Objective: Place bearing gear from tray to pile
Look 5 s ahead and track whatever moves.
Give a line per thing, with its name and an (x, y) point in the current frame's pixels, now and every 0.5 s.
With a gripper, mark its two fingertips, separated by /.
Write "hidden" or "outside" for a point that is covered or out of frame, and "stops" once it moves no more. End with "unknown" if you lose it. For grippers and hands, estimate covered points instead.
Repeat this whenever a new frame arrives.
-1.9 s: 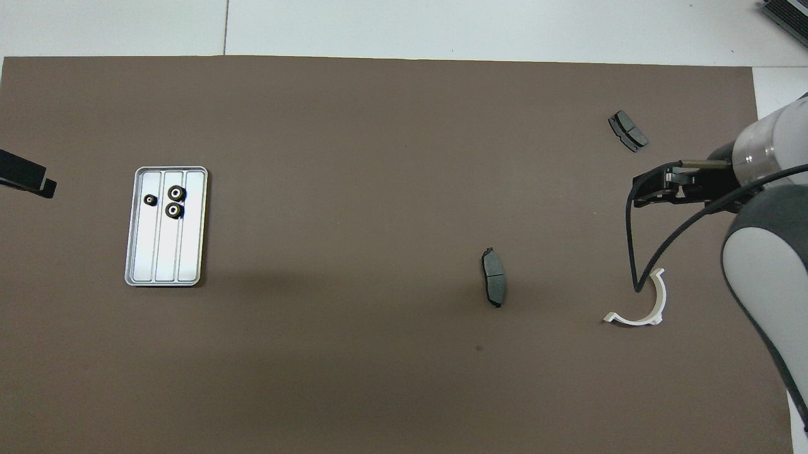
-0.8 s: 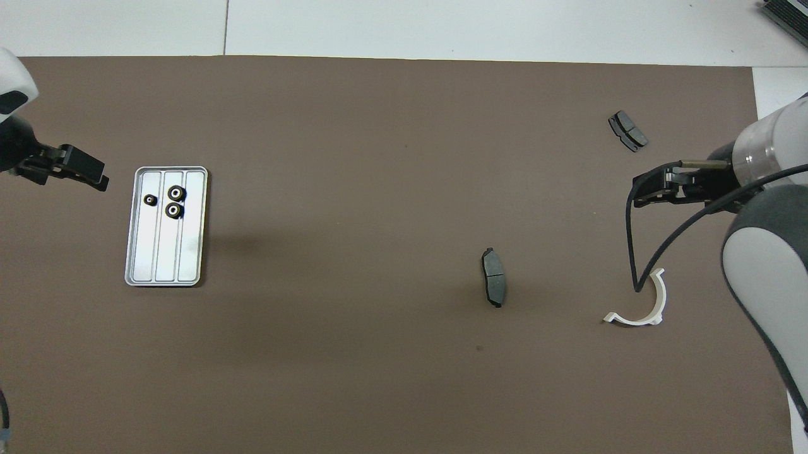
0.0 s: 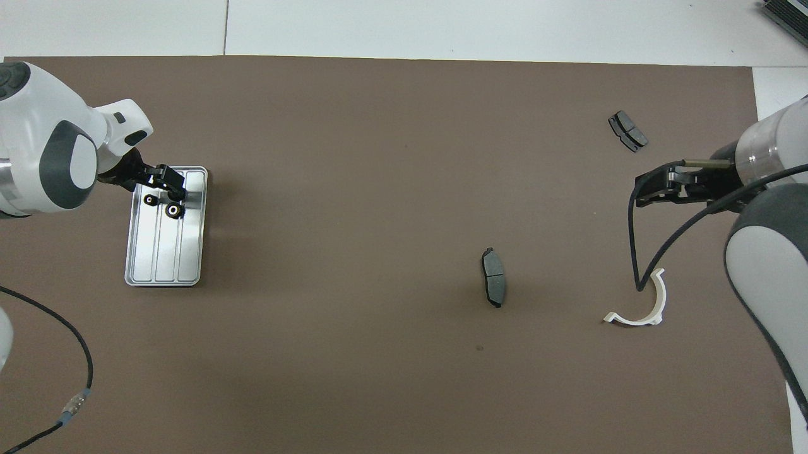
black bearing gear: (177, 193) (177, 193) (177, 193) (177, 193) (177, 193) (177, 193) (180, 175) (254, 176) (338, 202) (356, 213) (356, 213)
robot's left gripper: (175, 190)/(132, 185) (203, 197)/(162, 191) (196, 195)/(158, 192) (194, 195)/(161, 193) (189, 194)/(164, 192) (183, 192)/(167, 192) (186, 177)/(170, 178) (261, 173)/(245, 177) (346, 197)/(331, 203) (369, 199)/(338, 210) (302, 160)/(257, 177)
robot's right gripper: (708, 205)/(642, 199) (708, 205)/(642, 199) (708, 205)/(642, 199) (708, 205)/(642, 199) (708, 205)/(642, 199) (708, 205)/(642, 199) (708, 205)/(642, 199) (709, 205)/(642, 199) (716, 205)/(649, 198) (726, 206)/(659, 197) (637, 201)/(573, 198)

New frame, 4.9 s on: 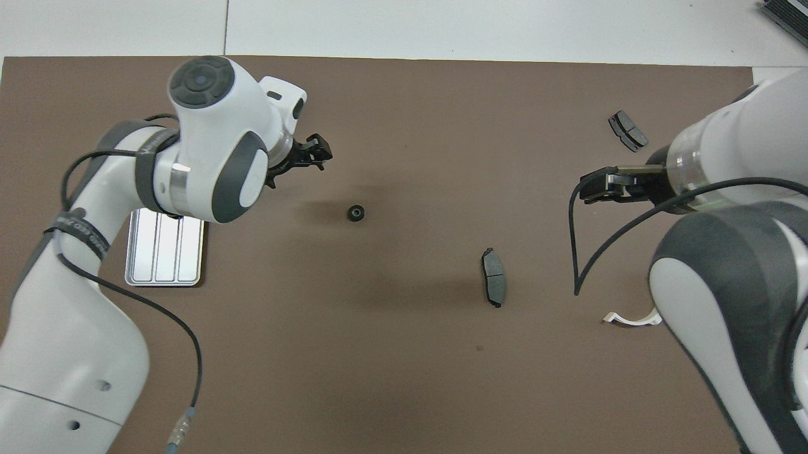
black bearing gear: (174, 211) (174, 211) (174, 211) (174, 211) (174, 211) (172, 210) (172, 201) (181, 190) (218, 185) (263, 189) (316, 195)
robot's left gripper: (325, 165)/(281, 183) (229, 167)/(184, 173) (196, 193)/(155, 189) (194, 200)/(154, 195) (190, 208)/(158, 203) (181, 206)/(158, 203) (179, 204)/(163, 202) (184, 183)/(167, 183) (221, 175)/(204, 177) (272, 181)/(255, 185) (322, 185)/(305, 191)
robot's right gripper: (660, 199)/(595, 195) (540, 202)/(483, 198) (449, 209)/(399, 203) (395, 207)/(350, 198) (381, 210)/(338, 203) (380, 211)/(340, 205) (370, 213)/(341, 209) (365, 211)/(345, 209) (365, 208)/(350, 207) (380, 195)/(364, 193) (476, 178)/(460, 176)

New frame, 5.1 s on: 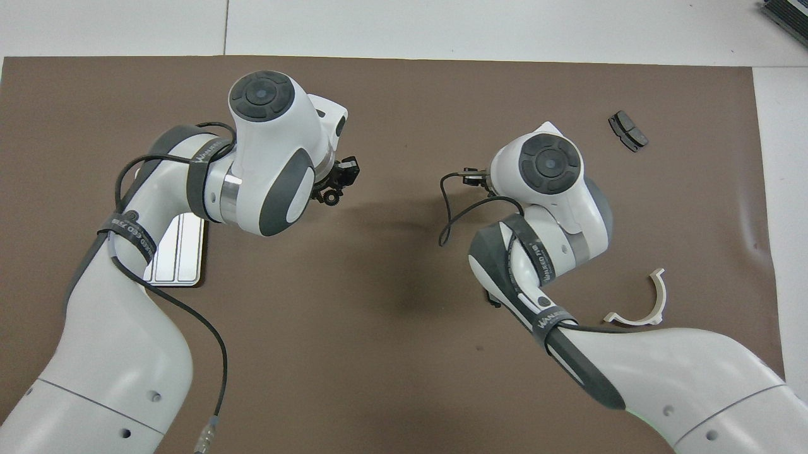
black bearing gear: (331, 197) (356, 214) (356, 214) (356, 214) (356, 214) (356, 214) (356, 214) (356, 214) (356, 214) hidden hidden
small black bearing gear: hidden (146, 208) hidden (146, 208) (146, 208) (146, 208) (146, 208) (146, 208) (148, 200) (162, 180) (219, 177)
robot's left gripper: (338, 189)/(322, 195) (371, 198)/(339, 211) (333, 169)/(290, 187) (227, 162)/(181, 171) (172, 184)/(129, 185) (172, 205)/(134, 206) (168, 207)/(135, 208) (155, 207)/(139, 207) (155, 200)/(144, 201) (165, 177)/(153, 177) (228, 174)/(215, 176)
robot's right gripper: (504, 182)/(488, 181) (583, 186)/(567, 186) (613, 184)/(597, 183) (618, 191)/(602, 190) (636, 207)/(616, 205) (640, 193)/(594, 191) (524, 185)/(478, 180) (429, 195)/(385, 185) (400, 202)/(357, 192) (384, 217)/(344, 209) (369, 214)/(353, 212)

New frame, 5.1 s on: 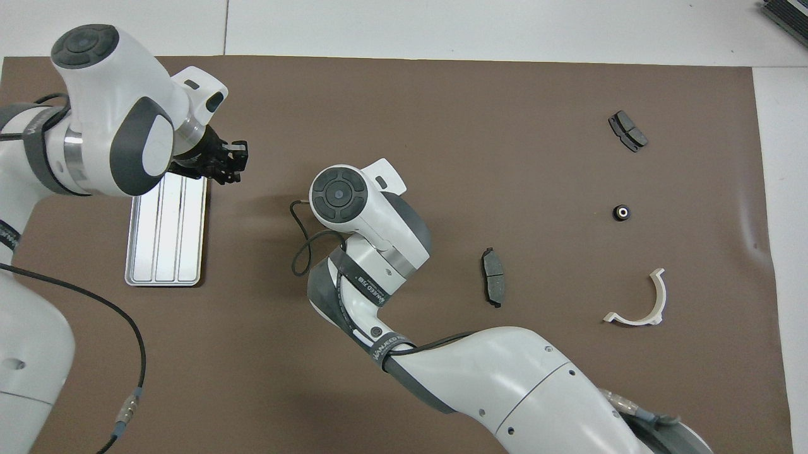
small black bearing gear: (227, 178) (289, 187) (337, 196) (362, 202) (362, 202) (362, 202) (362, 202) (362, 202) hidden hidden hidden
robot's left gripper: (237, 175)/(225, 177) (293, 183)/(281, 187) (352, 192)/(339, 198) (365, 181)/(326, 200) (302, 158)/(251, 184) (247, 141)/(187, 170) (231, 131)/(171, 164) (184, 125)/(122, 160) (124, 146)/(52, 161) (86, 161)/(9, 162) (110, 163)/(37, 163)
robot's right gripper: (370, 214)/(354, 211) (405, 188)/(388, 184) (497, 216)/(481, 214) (571, 250)/(554, 249) (598, 272)/(573, 271) (595, 245)/(549, 245) (509, 219)/(462, 216) (440, 202)/(394, 196) (408, 200)/(365, 194) (391, 207)/(356, 204) (380, 207)/(357, 205)

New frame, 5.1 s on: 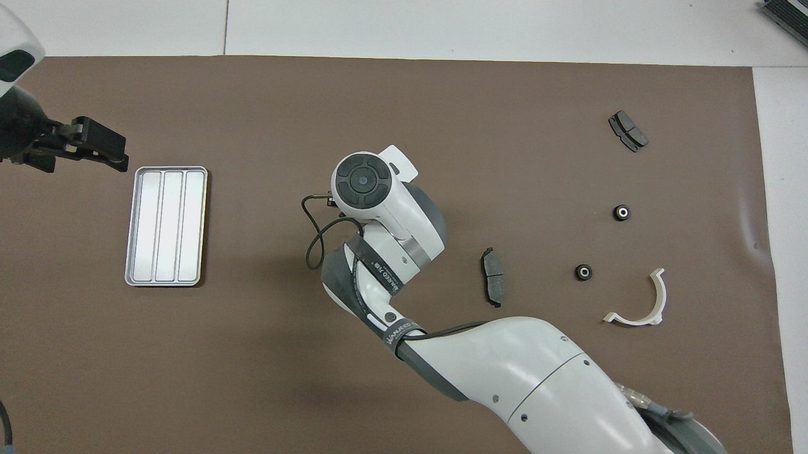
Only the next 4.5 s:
robot's left gripper: (119, 163)/(49, 164) (114, 158)/(50, 164) (115, 156)/(51, 163) (110, 156)/(45, 161) (71, 158)/outside (78, 163)/outside (83, 166)/(5, 151) (92, 151)/(16, 145) stops
robot's right gripper: (379, 205)/(358, 204) (376, 202)/(365, 201) (405, 183)/(394, 182) (506, 191)/(494, 190) (569, 199)/(558, 199) (582, 188)/(559, 186) (611, 180)/(565, 176) (682, 179)/(621, 174) (731, 192)/(662, 184) (738, 206)/(668, 197)

